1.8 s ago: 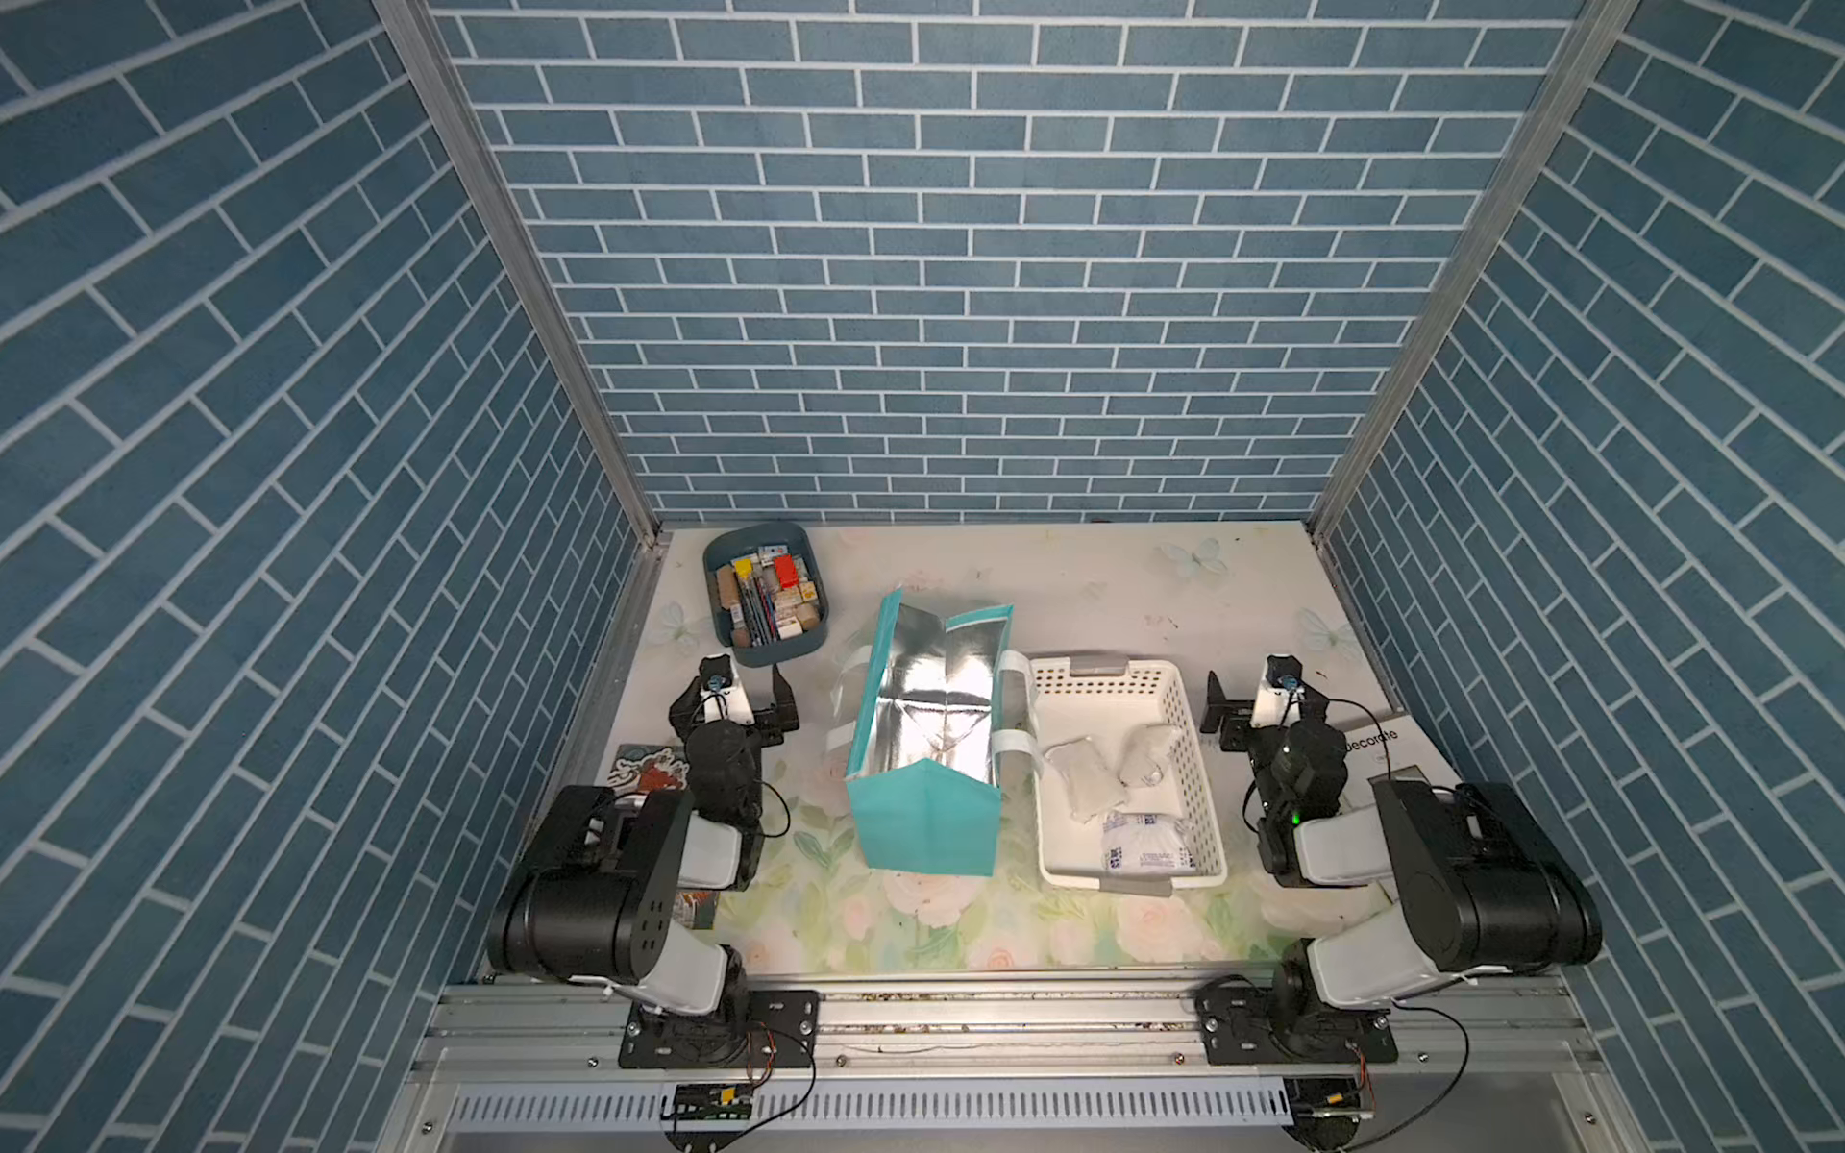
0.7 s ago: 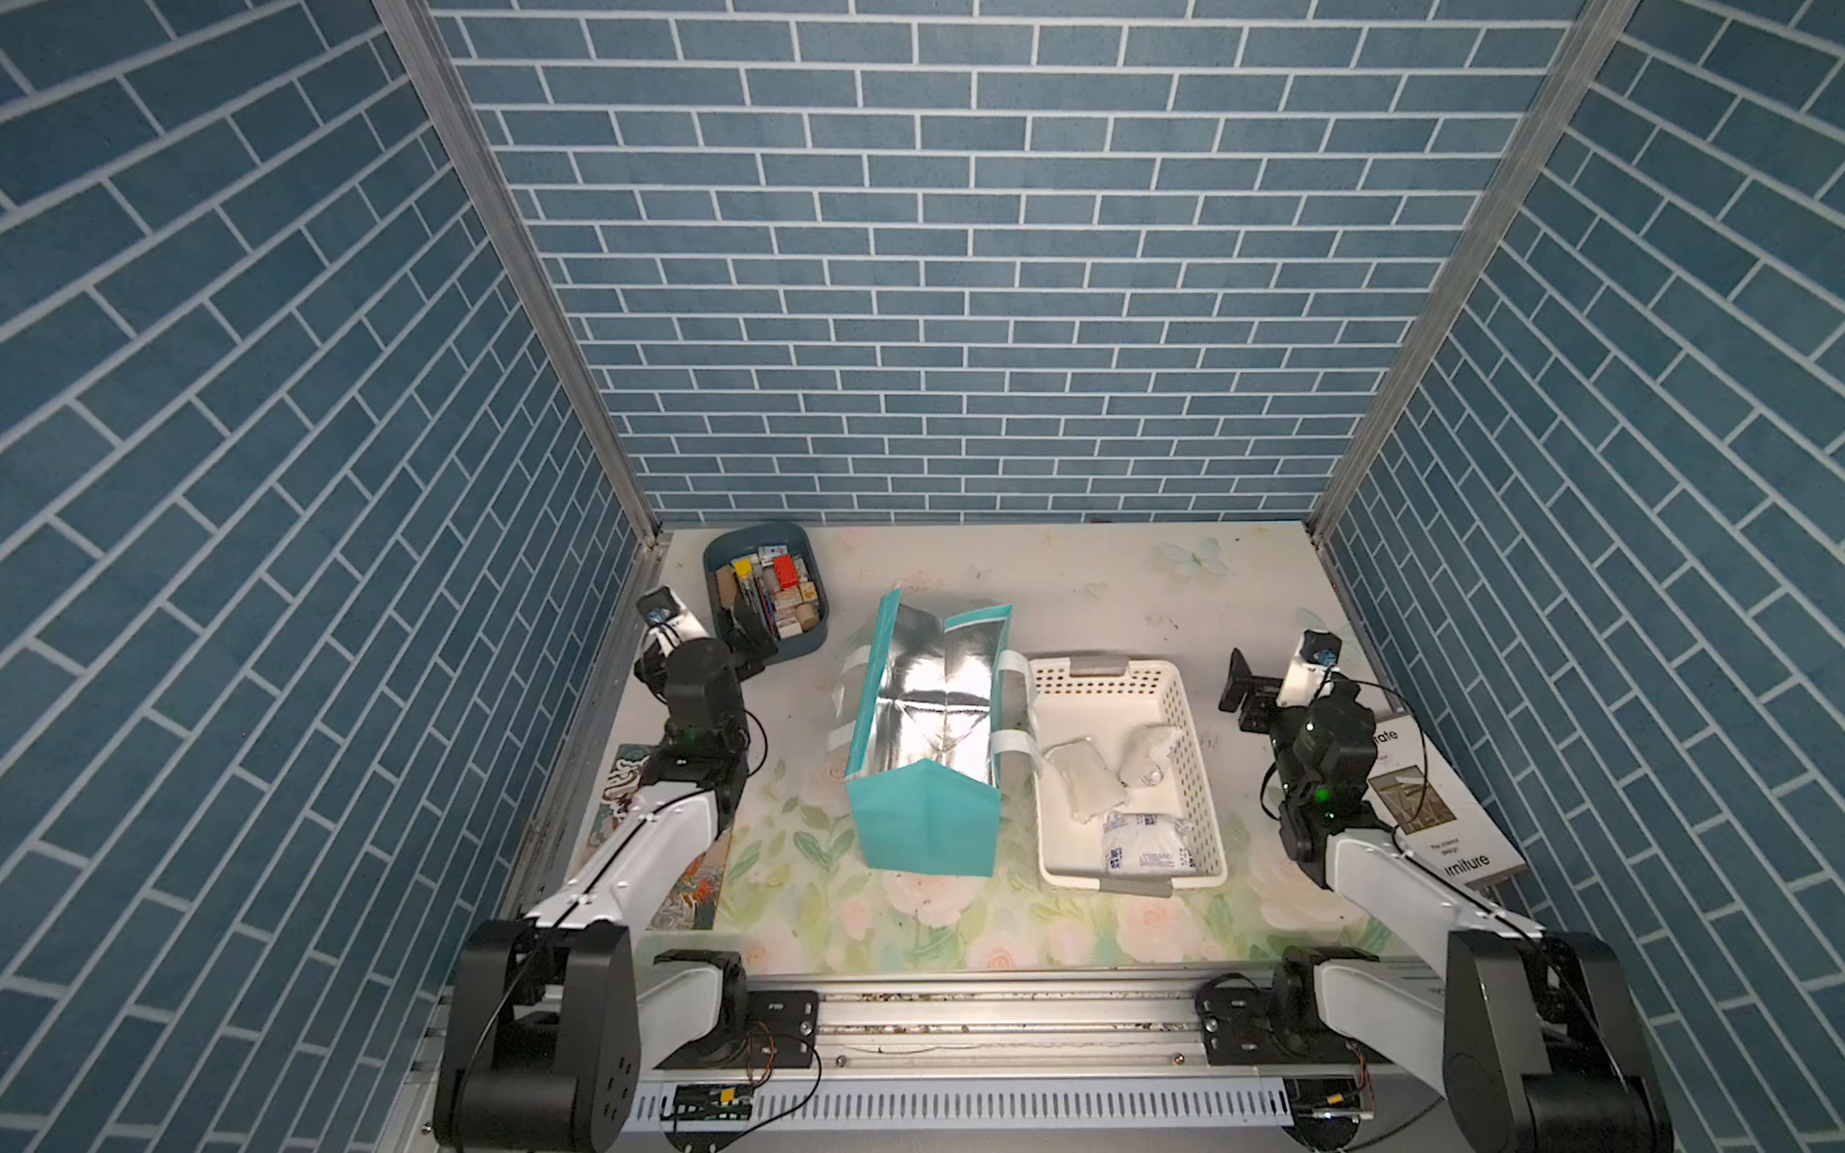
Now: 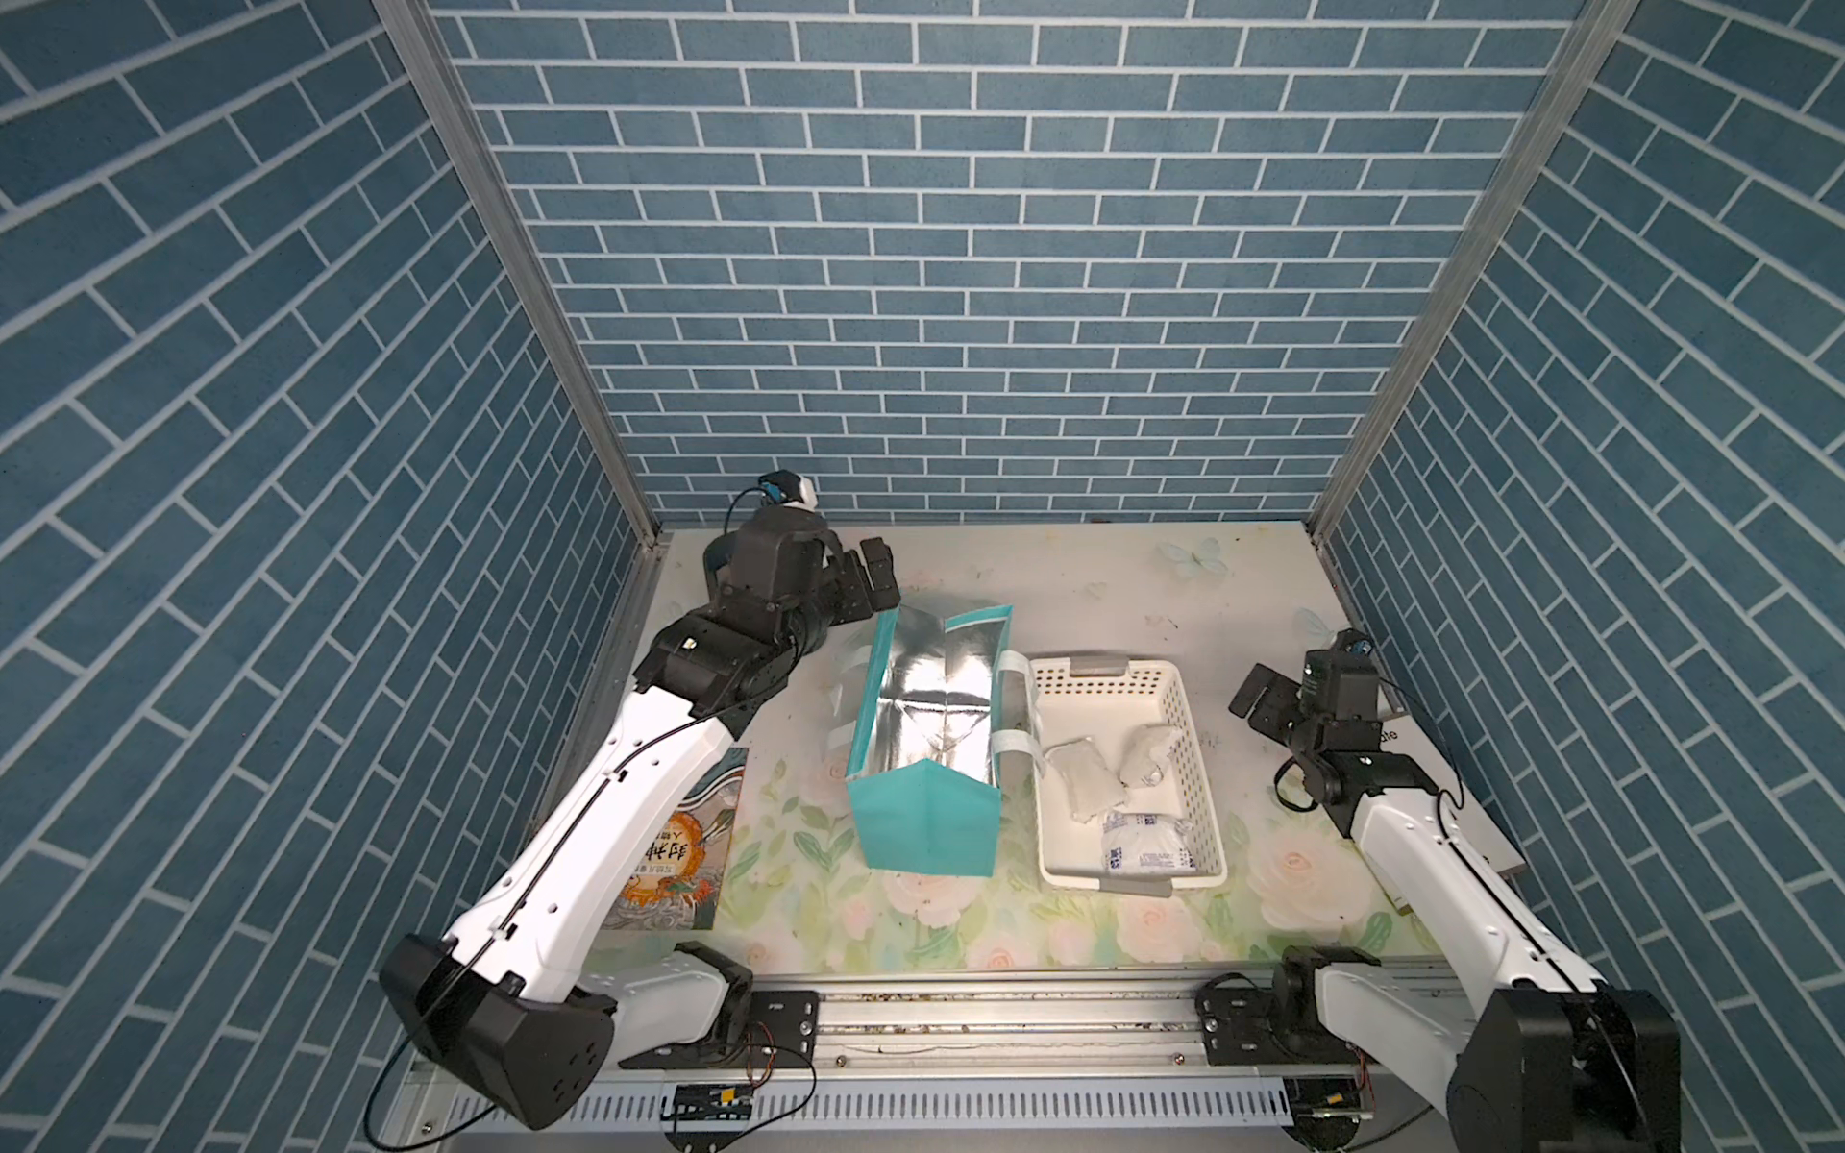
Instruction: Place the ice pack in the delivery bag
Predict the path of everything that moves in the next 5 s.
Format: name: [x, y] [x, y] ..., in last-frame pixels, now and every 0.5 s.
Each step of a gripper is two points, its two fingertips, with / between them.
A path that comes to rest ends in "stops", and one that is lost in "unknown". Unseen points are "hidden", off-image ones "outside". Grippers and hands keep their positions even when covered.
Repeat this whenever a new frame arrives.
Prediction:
teal insulated delivery bag: [931, 732] [926, 734] [917, 726] [908, 705] [912, 697] [922, 702] [922, 698] [933, 702] [929, 708] stops
robot's left gripper: [809, 572]/[886, 553] [846, 654]/[930, 663] [859, 654]/[871, 656] [856, 590]/[858, 590] [911, 597]/[914, 597] [912, 602]/[914, 602] [896, 574]/[899, 574] [914, 602]/[917, 602] [914, 589]/[916, 589] [923, 604]/[925, 604] [932, 602]/[934, 602]
robot's right gripper: [1251, 679]/[1320, 716] [1244, 655]/[1312, 690] [1234, 645]/[1302, 678] [1226, 641]/[1293, 670] [1069, 606]/[1125, 603] [983, 652]/[1037, 650] [974, 653]/[1021, 650] [993, 668]/[1018, 666] [990, 689]/[999, 688] [985, 693]/[999, 692] [1035, 676]/[1086, 657]

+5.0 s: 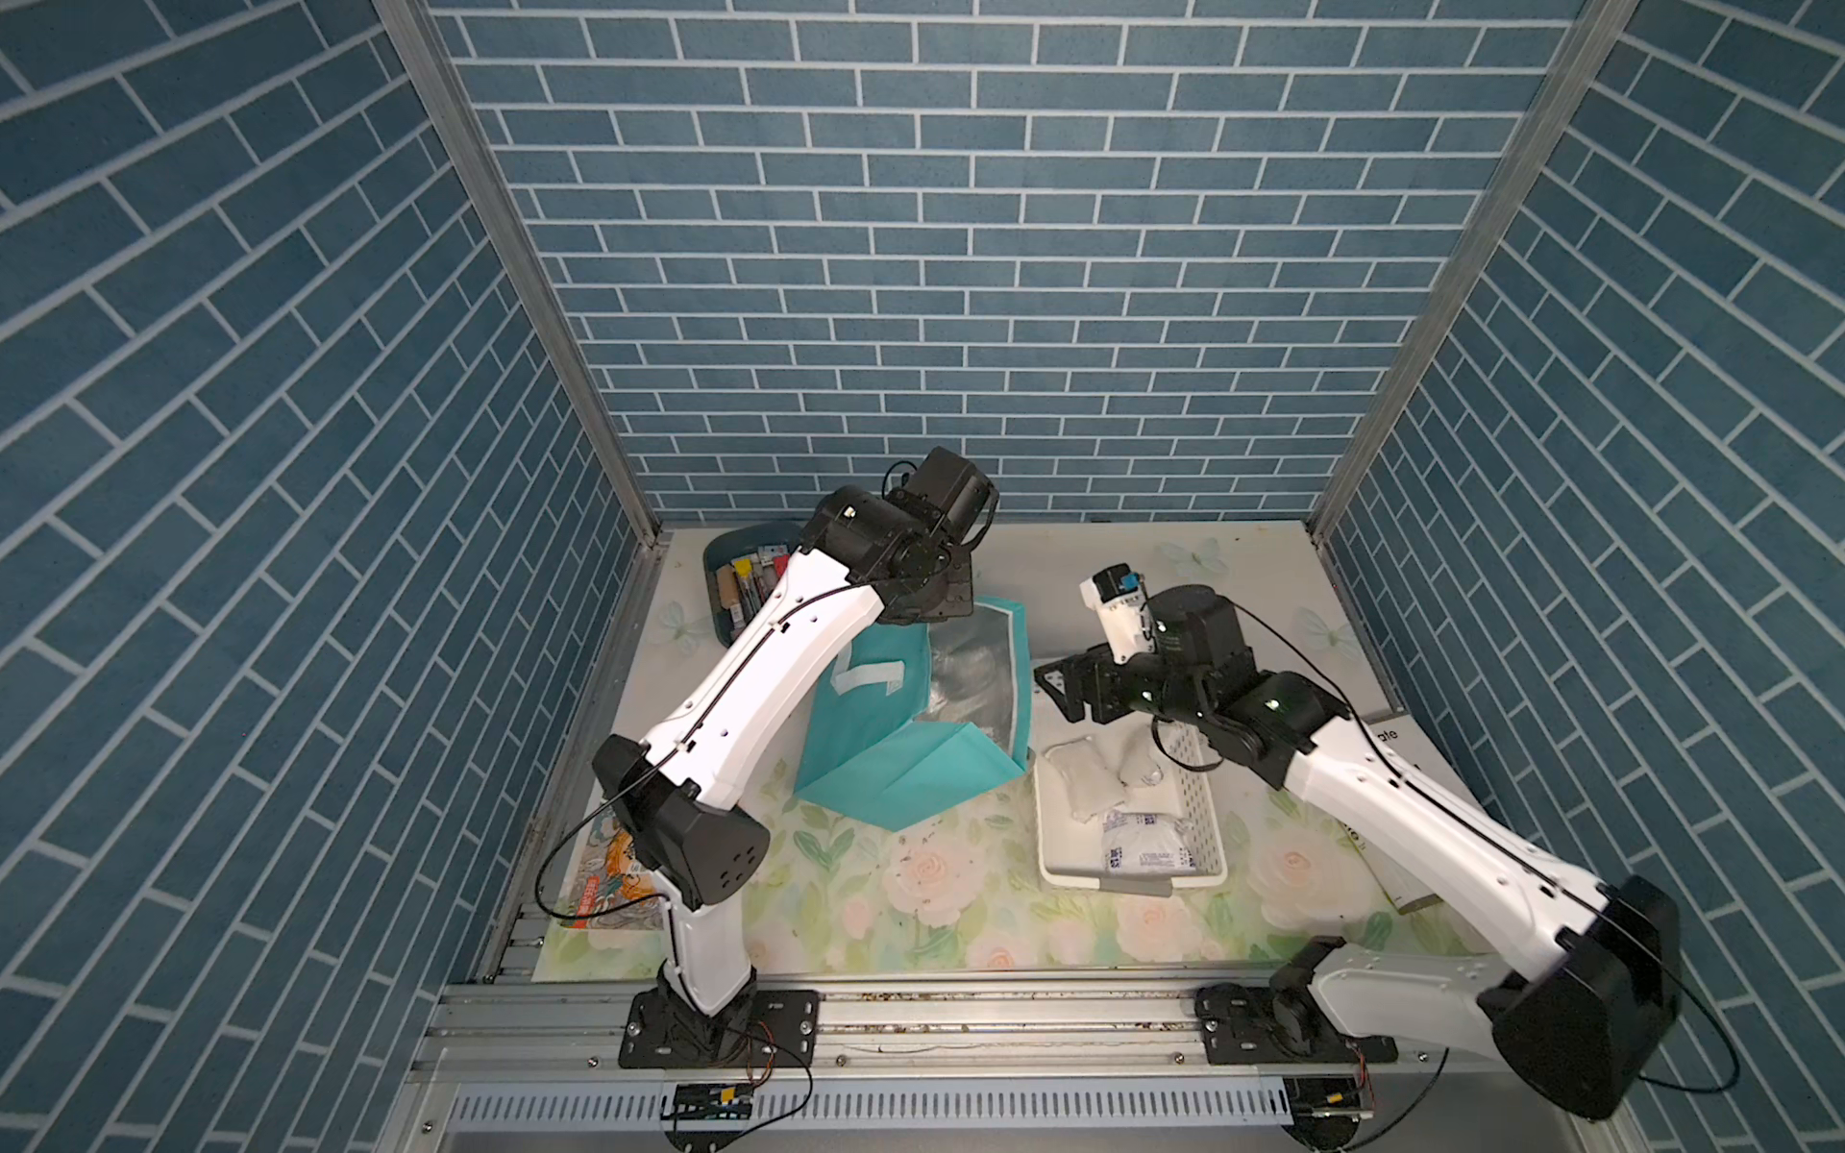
plain white ice pack: [1078, 778] [1078, 778] [1078, 778] [1078, 772] [1092, 697] [1034, 645] [974, 654] [957, 692] hidden hidden hidden
robot's right gripper: [1035, 676]/[1086, 657] [1070, 762]/[1123, 735] [1070, 795]/[1119, 767] [1065, 777]/[1101, 758] [1076, 734]/[1115, 717] [1007, 615]/[1042, 594] [963, 669]/[995, 648] [934, 705]/[963, 688] [922, 708]/[960, 685] [921, 681]/[968, 653] [1127, 680]/[1181, 688]

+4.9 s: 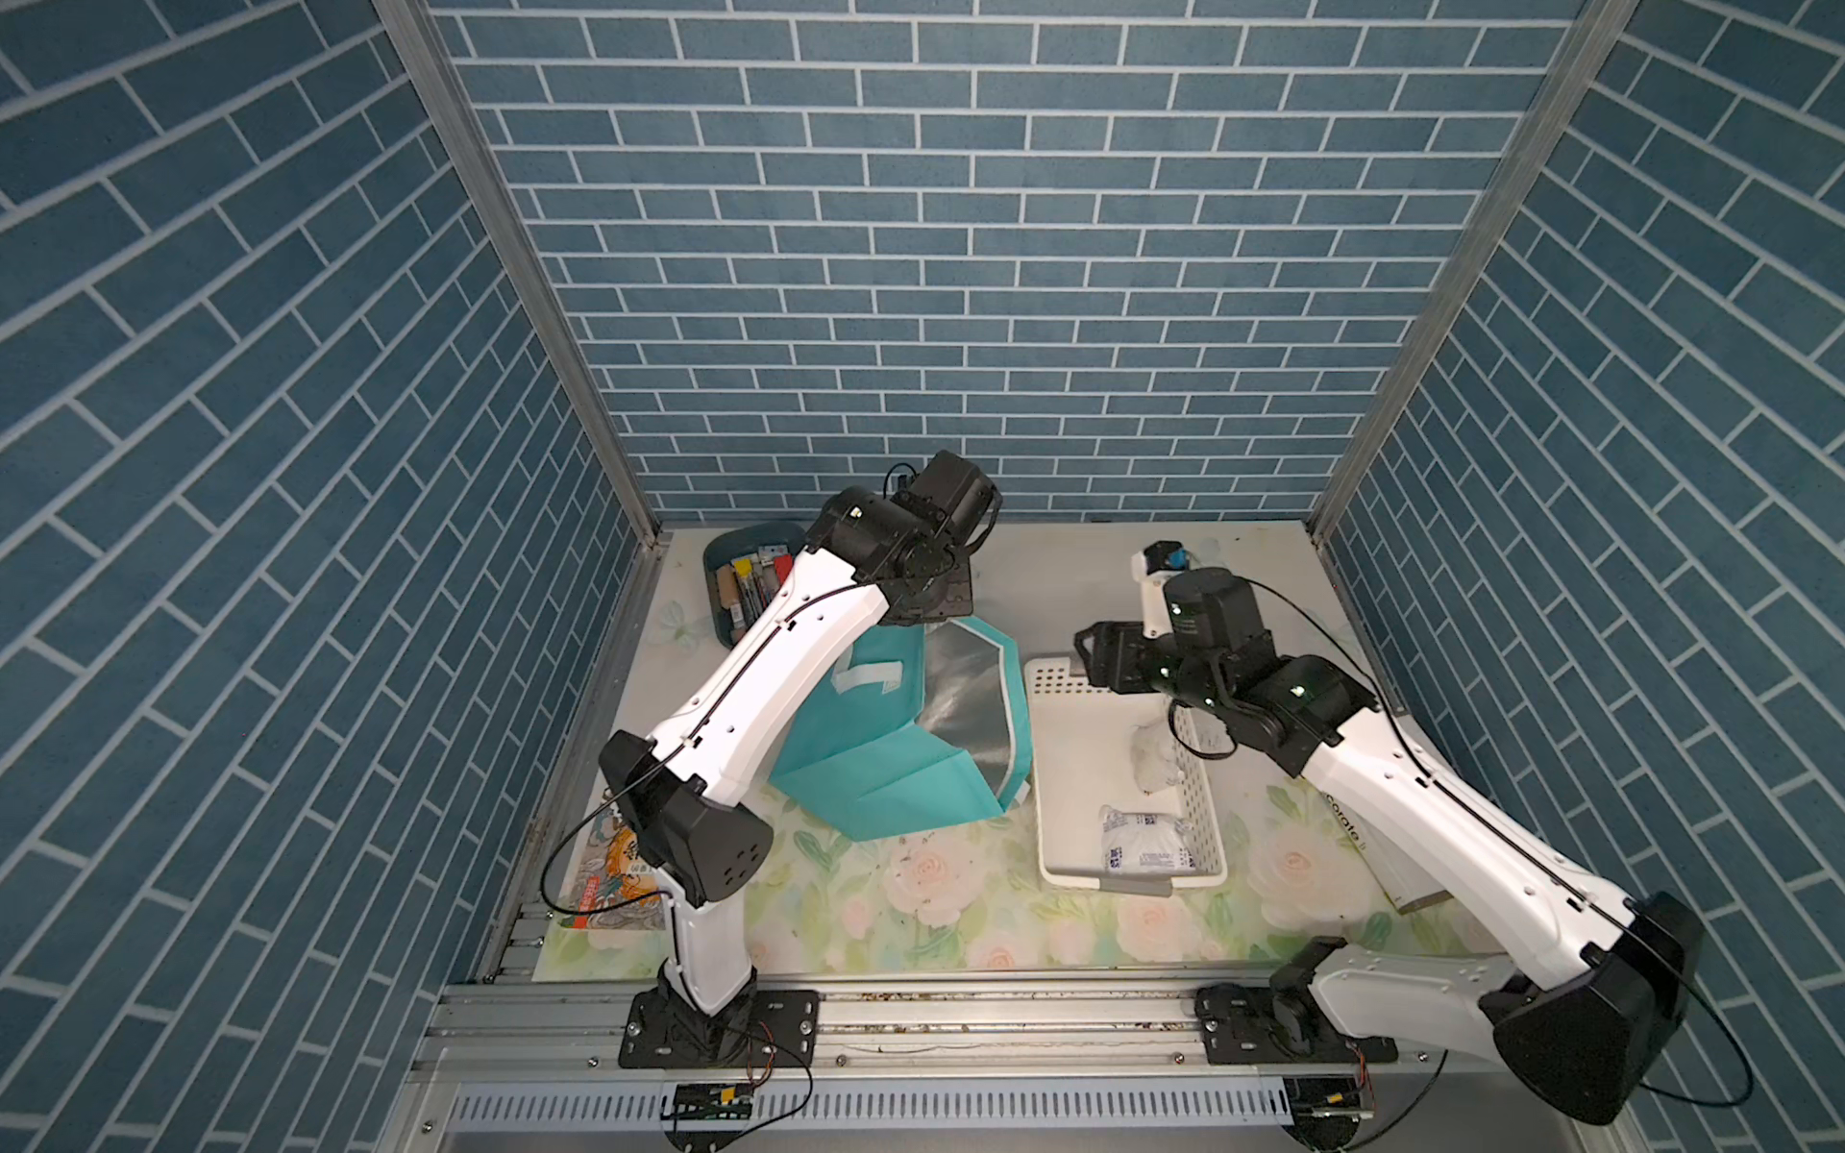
plain white ice pack: [1156, 758] [1156, 758] [1151, 756] [1130, 728] [1069, 670] [982, 654] [949, 669] hidden hidden hidden hidden
robot's right gripper: [1077, 639]/[1132, 639] [1134, 742]/[1181, 748] [1123, 754]/[1174, 756] [1111, 756]/[1149, 756] [1090, 615]/[1121, 610] [964, 687]/[992, 675] [903, 688]/[930, 675] [886, 709]/[930, 686] [952, 653]/[1010, 638] [1118, 720]/[1173, 773] [1137, 809]/[1179, 876]

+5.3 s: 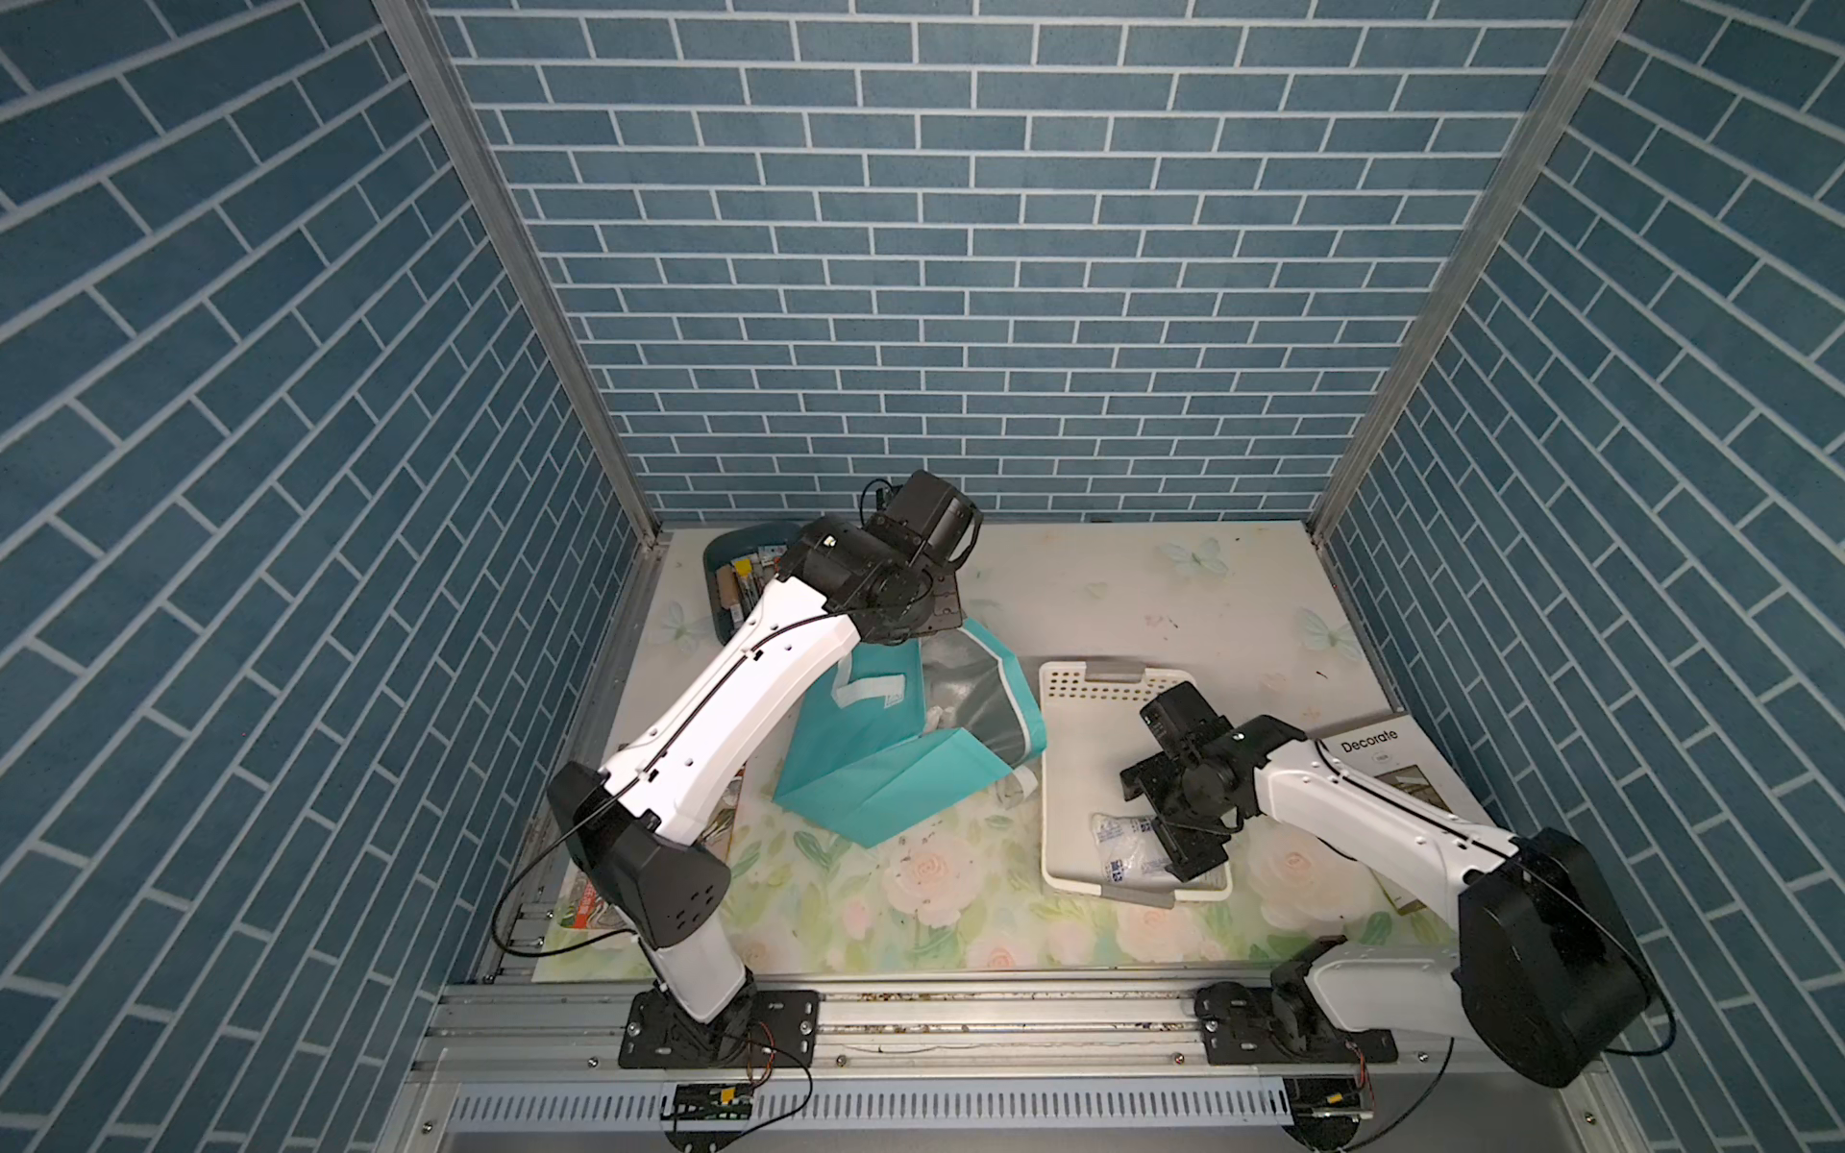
white plastic basket: [1130, 781] [1119, 775] [1116, 773] [1116, 773] [1116, 773] [1116, 773] [1116, 771] [1128, 753] [1144, 744] stops
ice pack with blue print: [1136, 847] [1114, 837] [1107, 833] [1106, 834] [1104, 836] [1102, 832] [1111, 772] [1124, 732] [1138, 720] [1133, 713] [1092, 646]
robot's right gripper: [1130, 802]/[1168, 867] [1107, 753]/[1146, 808] [1082, 741]/[1147, 773] [1064, 795]/[1135, 816] [1084, 810]/[1157, 835] [1077, 819]/[1129, 835] [1087, 752]/[1134, 772] [1125, 708]/[1168, 733] [1119, 703]/[1162, 727] [1114, 690]/[1157, 712] [1076, 630]/[1116, 643]

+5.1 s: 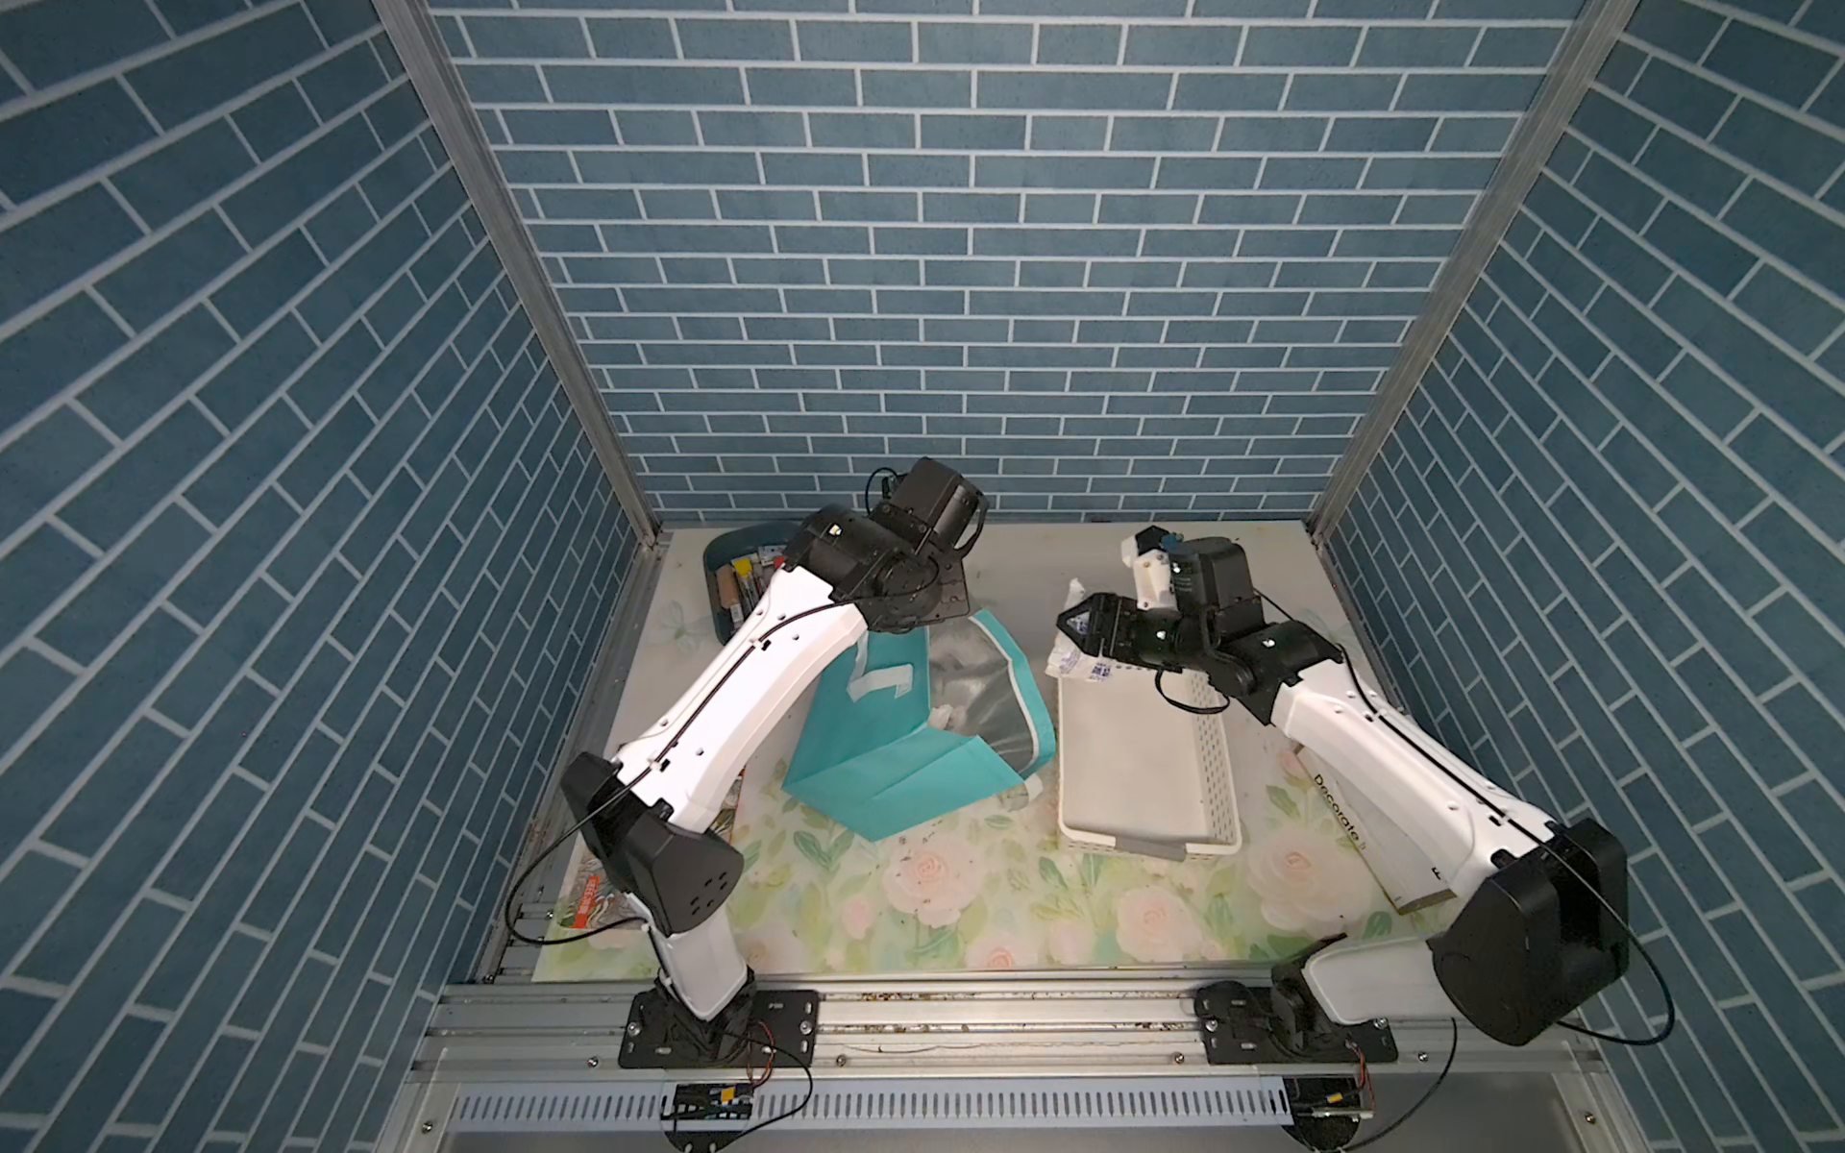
teal insulated delivery bag: [920, 726] [920, 724] [920, 726] [916, 730] [912, 732] [901, 732] [890, 728] [916, 709] [939, 710] [947, 715] [957, 719]
ice pack with blue print: [1087, 637] [986, 660] [963, 692] [950, 700] [951, 698] [935, 697] [917, 698] [925, 710] [946, 712] hidden hidden
robot's left gripper: [928, 600]/[931, 599] [932, 599]/[934, 598] [929, 600]/[932, 599] [918, 606]/[921, 606] [905, 614]/[907, 613] [867, 619]/[869, 618] [850, 624]/[853, 623] [883, 599]/[886, 599] [895, 617]/[898, 616] [883, 620]/[902, 617] [853, 650]/[921, 642]
robot's right gripper: [1059, 622]/[1099, 631] [956, 644]/[995, 637] [910, 690]/[947, 676] [906, 669]/[958, 651] [1061, 679]/[1100, 700] [1026, 693]/[1058, 712] [973, 699]/[990, 705] [978, 651]/[979, 651] [988, 663]/[989, 663] [986, 624]/[1023, 622] [987, 603]/[1027, 578]

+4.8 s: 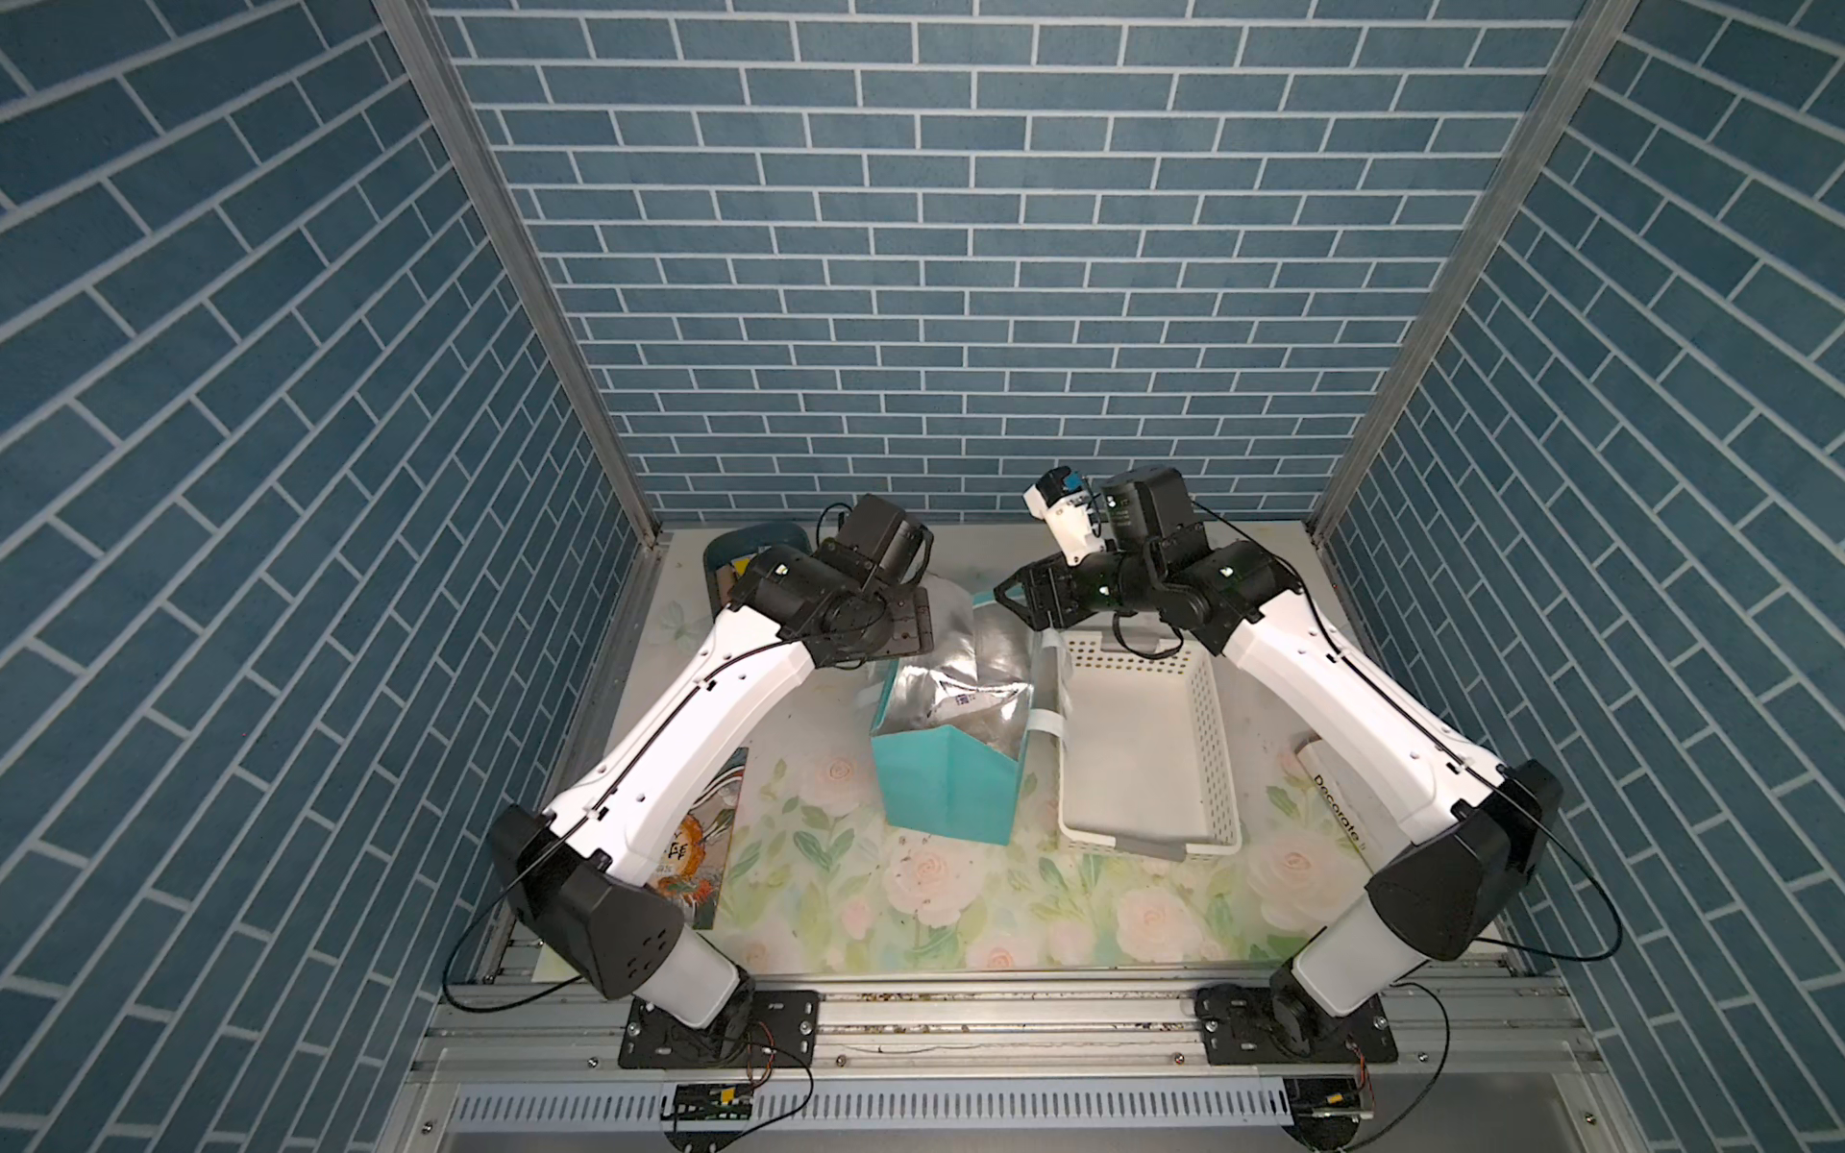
robot's left gripper: [853, 639]/[918, 630] [858, 667]/[917, 662] [869, 671]/[895, 670] [876, 664]/[878, 664] [875, 615]/[877, 615] [869, 599]/[916, 597] [821, 659]/[896, 650] [829, 683]/[894, 660] [839, 642]/[899, 617] [837, 648]/[896, 624] [859, 590]/[926, 581]
robot's right gripper: [995, 595]/[1038, 576] [982, 613]/[1018, 585] [1005, 597]/[1045, 567] [1006, 597]/[1033, 576] [1004, 634]/[1005, 633] [1002, 664]/[1025, 655] [1000, 650]/[1032, 634] [1005, 664]/[1008, 662] [992, 692]/[999, 687] [1030, 668]/[1071, 647] [1105, 624]/[1158, 598]

